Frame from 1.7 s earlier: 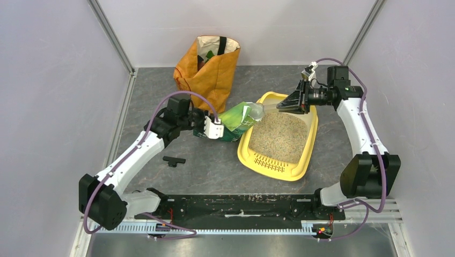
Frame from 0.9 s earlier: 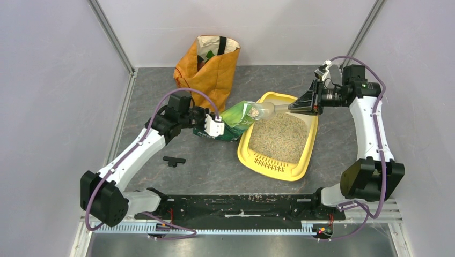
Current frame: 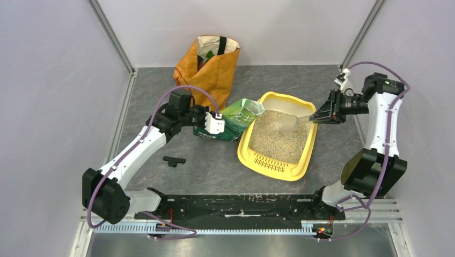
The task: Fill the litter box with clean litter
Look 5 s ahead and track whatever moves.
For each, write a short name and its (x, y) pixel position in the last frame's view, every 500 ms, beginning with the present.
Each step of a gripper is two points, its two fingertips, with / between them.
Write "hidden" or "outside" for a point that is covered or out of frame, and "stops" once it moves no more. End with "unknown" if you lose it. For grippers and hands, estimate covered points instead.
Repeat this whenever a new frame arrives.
green litter bag: (230, 121) (230, 120) (229, 120) (229, 120) (228, 119) (226, 120) (224, 121) (220, 121) (223, 118) (224, 116) (227, 116)
clear plastic scoop: (291, 123) (282, 109) (272, 100) (261, 105) (250, 109) (244, 111) (239, 113) (233, 114) (236, 111) (239, 107) (248, 105)
robot's right gripper: (310, 118)/(312, 120) (306, 116)/(311, 116) (288, 97)/(291, 96) (282, 99)/(285, 98) (261, 103)/(265, 101) (248, 109)/(252, 107) (241, 112)/(244, 111) (235, 114)/(237, 115) (240, 106)/(242, 107) (246, 101)/(248, 104) (260, 102)/(261, 105)

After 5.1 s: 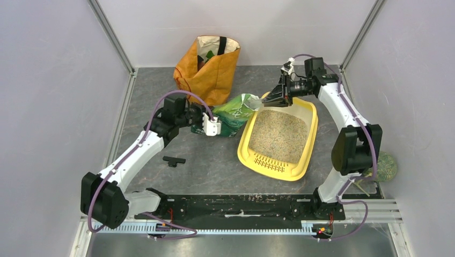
clear plastic scoop: (250, 104) (260, 106) (267, 108) (274, 110) (284, 113) (291, 131) (297, 109) (274, 95) (262, 102) (252, 107) (245, 110)
robot's right gripper: (263, 102)/(264, 104) (274, 104)/(275, 106) (285, 106)/(286, 109) (296, 110)/(296, 112) (309, 113)/(310, 115) (308, 127)/(310, 129) (306, 110)/(311, 109) (288, 93)/(292, 91) (273, 98)/(276, 96) (260, 102)/(263, 100) (253, 103)/(257, 101)

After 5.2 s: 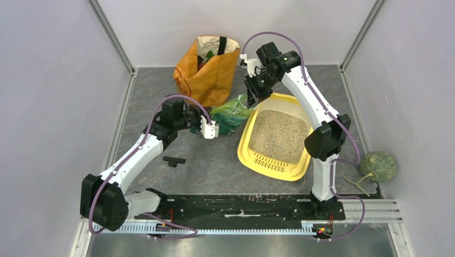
green litter bag: (224, 117) (224, 118) (224, 116) (223, 114) (219, 112) (215, 109) (217, 110) (224, 112) (230, 114) stops
clear plastic scoop: (242, 111) (243, 111) (240, 112) (235, 112) (228, 109) (224, 104) (231, 103) (244, 105) (256, 107) (263, 108) (269, 109)
robot's left gripper: (211, 108)/(211, 108) (211, 109)/(211, 109) (212, 109)/(212, 109) (212, 108)/(212, 108) (209, 105)/(209, 105) (204, 104)/(204, 104) (206, 105)/(206, 105) (214, 103)/(214, 103) (218, 103)/(218, 103) stops
robot's right gripper: (249, 106)/(253, 105) (252, 104)/(256, 104) (248, 108)/(252, 108) (239, 111)/(242, 111) (229, 111)/(231, 113) (226, 100)/(227, 102) (243, 99)/(244, 102) (256, 101)/(257, 104) (269, 106)/(270, 108) (279, 107)/(280, 110) (290, 109)/(290, 112)

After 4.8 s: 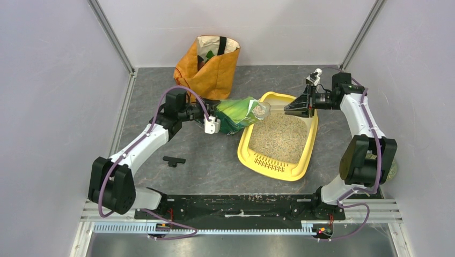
green litter bag: (231, 116) (229, 114) (230, 113) (230, 113) (230, 113) (230, 113) (229, 113) (229, 113) (227, 113) (224, 115) (221, 116)
clear plastic scoop: (266, 109) (274, 108) (284, 111) (287, 123) (292, 110) (280, 100) (275, 99) (270, 99) (258, 102) (244, 109) (239, 112)
robot's right gripper: (285, 109)/(285, 112) (297, 109)/(297, 112) (308, 114)/(308, 116) (309, 123)/(311, 126) (306, 112)/(310, 111) (294, 97)/(297, 96) (294, 94)/(297, 91) (289, 98)/(292, 96) (266, 98)/(269, 96) (251, 106)/(254, 104) (244, 113)/(247, 111)

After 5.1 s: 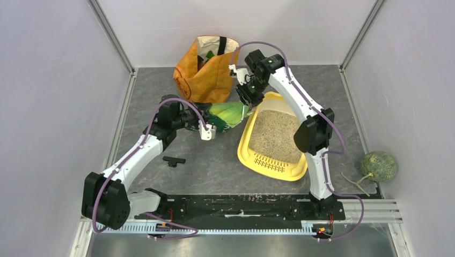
green litter bag: (221, 116) (221, 115) (222, 115) (224, 115) (225, 114) (225, 113) (226, 112) (226, 109) stops
clear plastic scoop: (238, 112) (236, 111) (238, 111) (245, 109) (251, 108) (256, 106) (254, 105) (252, 99) stops
robot's right gripper: (243, 114)/(246, 112) (240, 114)/(242, 113) (242, 111)/(244, 111) (256, 111)/(258, 112) (265, 113)/(266, 114) (271, 111)/(272, 112) (265, 109)/(267, 110) (265, 102)/(268, 103) (263, 99)/(266, 100) (263, 94)/(265, 96) (263, 95)/(266, 95)

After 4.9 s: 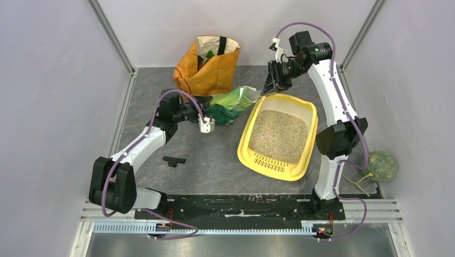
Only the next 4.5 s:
clear plastic scoop: (252, 96) (246, 106) (241, 109) (236, 108) (235, 105) (242, 102) (252, 101) (261, 101) (269, 103) (279, 104)
robot's right gripper: (262, 94)/(265, 94) (257, 102)/(260, 102) (249, 105)/(252, 106) (240, 107)/(242, 108) (234, 104)/(236, 106) (251, 102)/(252, 104) (265, 102)/(266, 104) (276, 103)/(277, 105) (288, 107)/(289, 110) (298, 111)/(299, 112)

